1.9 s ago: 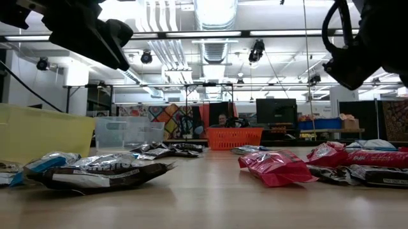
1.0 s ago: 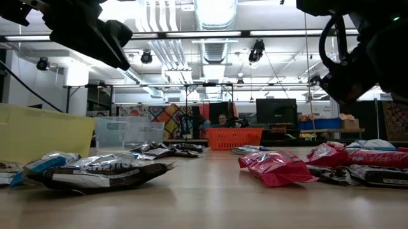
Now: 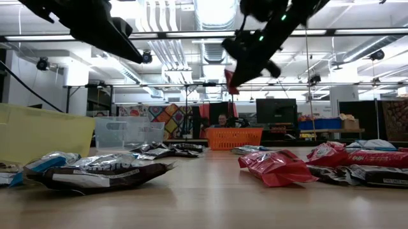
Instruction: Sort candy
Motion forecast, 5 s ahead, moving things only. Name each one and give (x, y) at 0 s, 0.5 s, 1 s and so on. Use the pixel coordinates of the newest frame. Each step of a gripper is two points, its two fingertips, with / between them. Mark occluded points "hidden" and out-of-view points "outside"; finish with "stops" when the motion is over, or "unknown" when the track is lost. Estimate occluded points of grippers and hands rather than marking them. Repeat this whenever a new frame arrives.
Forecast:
red candy bar: (231, 82) (233, 116) hidden hidden hidden hidden hidden hidden hidden hidden hidden
brown chocolate bar: (156, 153) (156, 153) (156, 153) (156, 153) (156, 153) (156, 153) (151, 132) (137, 82) (129, 92) (122, 123) (115, 144)
robot's left gripper: (140, 60)/(137, 58) (141, 60)/(139, 57) (147, 78)/(147, 75) (162, 97)/(167, 95) (157, 137)/(163, 142) (155, 154)/(160, 159) (155, 143)/(155, 143) (140, 70)/(140, 70) (132, 92)/(132, 92) (125, 116)/(128, 117) (134, 106)/(137, 106)
robot's right gripper: (232, 86)/(233, 86) (234, 111)/(238, 112) (222, 94)/(231, 99) (225, 85)/(232, 91) (229, 86)/(235, 92) (229, 87)/(236, 93) (232, 83)/(237, 89) stops

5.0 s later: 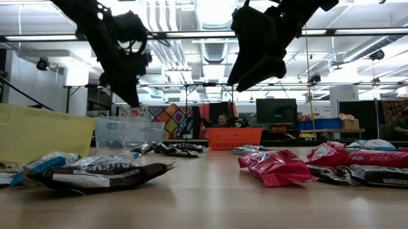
white and blue Hershey's bar: (253, 149) (253, 149) (253, 149) (251, 148) (240, 121) (223, 75) (207, 35) (204, 36) (173, 38) (73, 74) (30, 107)
robot's left gripper: (134, 106)/(137, 106) (150, 85)/(151, 84) (160, 62)/(160, 58) (162, 66)/(162, 62) (165, 60)/(164, 56) (176, 43)/(174, 37) (184, 37)/(174, 24) (195, 25)/(190, 19) (167, 25)/(167, 25) (67, 73)/(67, 73) (37, 105)/(35, 105)
robot's right gripper: (232, 84)/(239, 90) (243, 94)/(253, 100) (257, 137)/(269, 136) (255, 150)/(267, 148) (261, 151)/(262, 151) (241, 107)/(241, 107) (211, 28)/(211, 28) (208, 25)/(208, 25) (205, 38)/(205, 39) (206, 53)/(206, 53) (207, 56)/(207, 56)

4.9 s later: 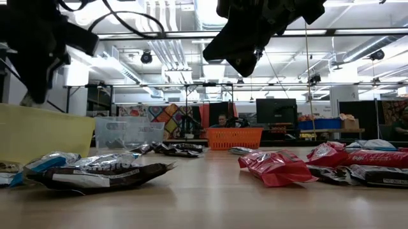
red KitKat bar: (379, 159) (379, 159) (379, 159) (379, 159) (379, 159) (379, 159) (377, 158) (347, 123) (312, 124) (276, 124) (240, 125)
robot's left gripper: (39, 102)/(38, 102) (30, 105)/(22, 104) (59, 94)/(44, 88) (116, 68)/(104, 63) (123, 65)/(112, 61) (118, 69)/(106, 65) (127, 64)/(115, 60) (134, 63)/(122, 57) (133, 65)/(123, 59) (132, 71)/(123, 64) (133, 73)/(126, 66)
robot's right gripper: (206, 55)/(206, 55) (210, 59)/(210, 60) (239, 95)/(239, 95) (336, 112)/(336, 112) (393, 98)/(402, 107) (401, 147)/outside (378, 170)/(385, 169) (351, 129)/(352, 129) (260, 93)/(261, 93) (239, 111)/(240, 111) (240, 122)/(245, 121)

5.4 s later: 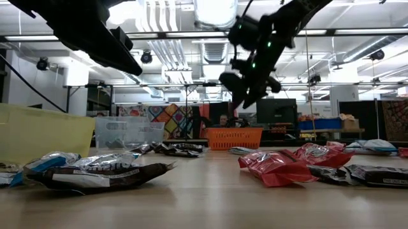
brown chocolate bar: (181, 153) (181, 153) (181, 153) (181, 153) (181, 153) (181, 153) (181, 149) (183, 129) (167, 122) (146, 118) (133, 124)
robot's left gripper: (138, 71)/(132, 65) (143, 68)/(136, 63) (158, 54)/(152, 50) (173, 68)/(167, 67) (174, 90)/(166, 93) (180, 136)/(171, 142) (181, 153)/(174, 157) (179, 138)/(179, 138) (149, 89)/(149, 89) (135, 114)/(135, 114) (133, 114)/(135, 115)
robot's right gripper: (235, 108)/(243, 108) (236, 84)/(242, 87) (247, 76)/(248, 82) (245, 67)/(244, 73) (245, 67)/(245, 74) (245, 67)/(245, 75) (246, 68)/(246, 75) (245, 70)/(246, 78) (244, 68)/(245, 77) (243, 66)/(244, 74) (238, 61)/(239, 69)

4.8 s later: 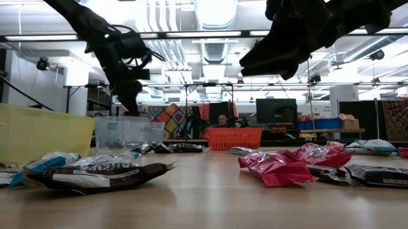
brown chocolate bar: (133, 116) (132, 136) (131, 144) stops
white and blue Hershey's bar: (244, 151) (244, 151) (244, 151) (244, 151) (245, 150) (215, 120) (177, 83) (160, 66) (142, 64) (67, 60) (20, 86)
robot's left gripper: (136, 115)/(136, 115) (133, 113)/(136, 112) (152, 75)/(153, 72) (152, 50)/(151, 45) (152, 58)/(151, 54) (151, 55)/(149, 50) (149, 55)/(140, 46) (153, 81)/(138, 70) (136, 75)/(134, 73) (41, 61)/(40, 59) (3, 75)/(2, 74)
robot's right gripper: (241, 65)/(242, 73) (229, 50)/(232, 62) (237, 81)/(246, 90) (243, 132)/(256, 133) (240, 155)/(251, 152) (243, 149)/(243, 149) (172, 85)/(172, 85) (157, 61)/(157, 62) (159, 58)/(162, 70) (165, 46)/(168, 63) (165, 49)/(168, 65)

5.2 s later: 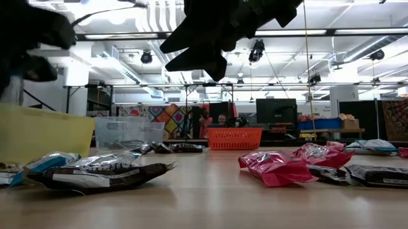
red candy bar: (335, 147) (335, 147) (335, 147) (335, 147) (335, 147) (335, 147) (333, 147) (321, 142) (270, 121) (229, 108) (232, 121)
robot's left gripper: outside (8, 110)/outside (64, 68)/(54, 59) (114, 57)/(110, 53) (120, 62)/(116, 60) (123, 58)/(118, 57) (124, 57)/(119, 56) (125, 56)/(121, 54) (128, 52)/(125, 49) stops
robot's right gripper: (166, 51)/(169, 67) (166, 52)/(169, 67) (184, 74)/(188, 89) (292, 130)/(295, 130) (343, 121)/(331, 118) (350, 142)/(335, 138) (335, 154)/(324, 150) (322, 146)/(321, 146) (240, 83)/(240, 83) (230, 111)/(230, 111) (230, 113)/(234, 112)

